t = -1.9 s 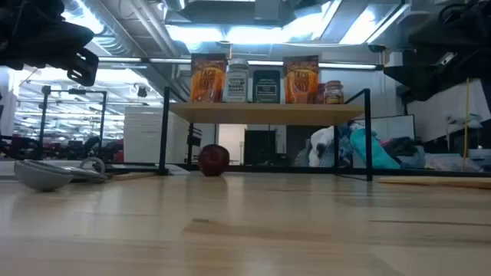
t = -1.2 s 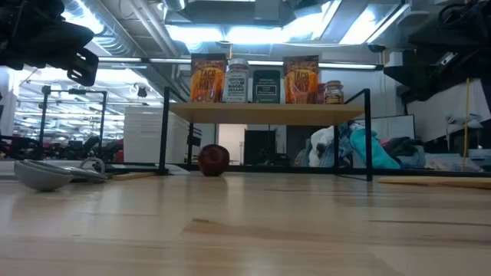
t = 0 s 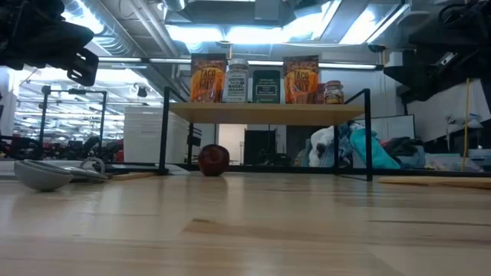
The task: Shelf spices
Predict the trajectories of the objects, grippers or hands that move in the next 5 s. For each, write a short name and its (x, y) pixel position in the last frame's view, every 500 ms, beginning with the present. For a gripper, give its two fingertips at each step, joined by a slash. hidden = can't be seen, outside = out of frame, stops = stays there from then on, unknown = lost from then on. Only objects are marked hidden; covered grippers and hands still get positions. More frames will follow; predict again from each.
robot's right gripper: (407, 44)/(384, 74) (407, 44)/(384, 74) (407, 44)/(384, 74) (407, 43)/(383, 73) (401, 14)/(384, 43) (392, 29)/(382, 53) (383, 38)/(380, 60) (346, 49)/(353, 59) (322, 79)/(335, 80) (323, 96)/(335, 98) (320, 99)/(328, 101)

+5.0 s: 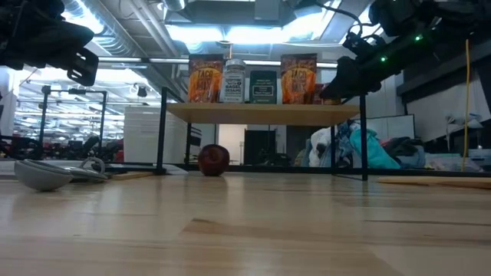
small glass saffron jar: (331, 94) (331, 90) (331, 74) (326, 38) (278, 41) (215, 49) (190, 93) (157, 127) (156, 151) (166, 162) (166, 162)
robot's left gripper: (91, 37)/(90, 36) (91, 37)/(90, 36) (91, 37)/(90, 36) (91, 37)/(90, 36) (91, 37)/(90, 36) (91, 37)/(90, 36) (91, 35)/(91, 34) (92, 31)/(91, 31) (91, 37)/(90, 37) (91, 36)/(91, 35) (109, 6)/outside
robot's right gripper: (320, 99)/(328, 101) (321, 99)/(328, 100) (324, 75)/(330, 79) (322, 11)/(322, 26) (272, 25)/(273, 44) (198, 29)/(205, 46) (175, 77)/(184, 90) (144, 119)/(157, 128) (141, 138)/(155, 144) (142, 144)/(160, 149) (157, 86)/(172, 95)

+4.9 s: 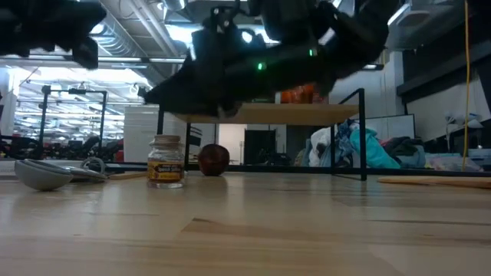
orange taco seasoning pouch: (203, 79) (203, 79) (203, 79) (203, 79) (201, 76) (195, 69) (189, 63) (183, 61) (177, 62) (171, 64) (185, 91)
robot's left gripper: (105, 11)/(101, 7) (125, 42)/(127, 34) (131, 48)/(135, 40) (158, 59)/(163, 54) (189, 73)/(193, 70) (206, 82)/(208, 81) (198, 61)/(198, 61) (173, 35)/(173, 35) (165, 19)/(165, 19) (177, 57)/(177, 57) (194, 102)/(194, 102)
robot's right gripper: (150, 97)/(166, 106) (179, 77)/(192, 83) (211, 56)/(220, 64) (231, 69)/(241, 70) (240, 79)/(248, 77) (243, 81)/(251, 79) (257, 85)/(264, 80) (290, 37)/(294, 36) (315, 29)/(315, 29) (323, 34)/(325, 33) (326, 39)/(327, 38)

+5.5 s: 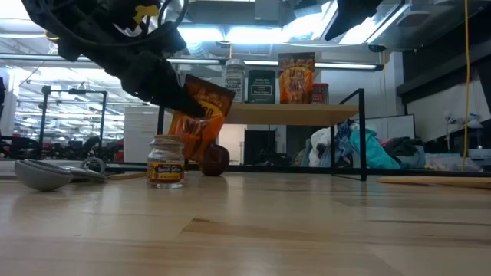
orange taco seasoning pouch: (199, 118) (201, 126) (203, 133) (205, 141) stops
robot's left gripper: (204, 112)/(204, 112) (212, 128)/(212, 128) (208, 134)/(208, 134) (213, 125)/(213, 125) (220, 91)/(222, 89) (200, 30)/(200, 26) (182, 36)/(180, 33) stops
robot's right gripper: (325, 40)/(326, 40) (324, 41)/(325, 40) (324, 41)/(325, 40) (324, 41)/(325, 40) (324, 41)/(325, 41) (319, 56)/(319, 55) (321, 72)/(326, 67) (312, 75)/(316, 75) (315, 75)/(319, 73) (301, 71)/(306, 70) (291, 84)/(295, 86)

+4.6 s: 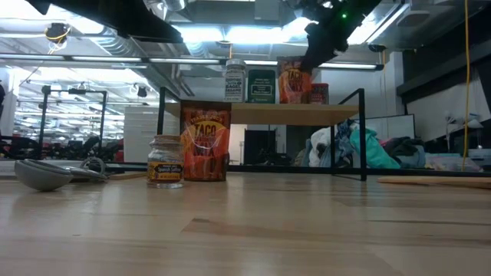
orange taco seasoning pouch: (295, 80) (295, 79) (291, 73) (288, 68) (285, 62) (271, 102) (258, 125) (250, 130) (243, 138) (244, 139) (229, 140)
robot's left gripper: (181, 38)/(179, 36) (181, 38)/(179, 36) (179, 41)/(180, 43) (164, 24)/(167, 27) (132, 15)/(134, 14) stops
robot's right gripper: (299, 72)/(303, 72) (292, 87)/(294, 88) (293, 86)/(293, 86) (288, 44)/(289, 45) (280, 68)/(281, 69) (267, 117)/(267, 118) (255, 128)/(255, 129) (247, 146)/(247, 146) (240, 145)/(241, 145) stops

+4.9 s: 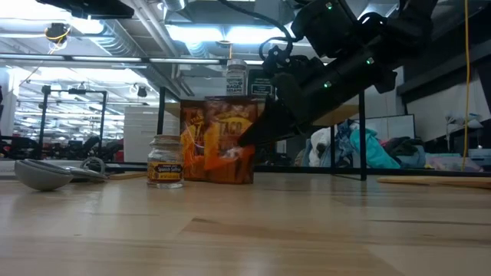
robot's right gripper: (239, 144)/(243, 146) (243, 144)/(248, 145) (282, 112)/(283, 112) (338, 77)/(337, 69) (345, 7)/(348, 6) (324, 8)/(324, 11) (327, 51)/(328, 54) (326, 70)/(328, 73) (327, 73)/(331, 76) (329, 90)/(334, 90) (327, 95)/(331, 97)

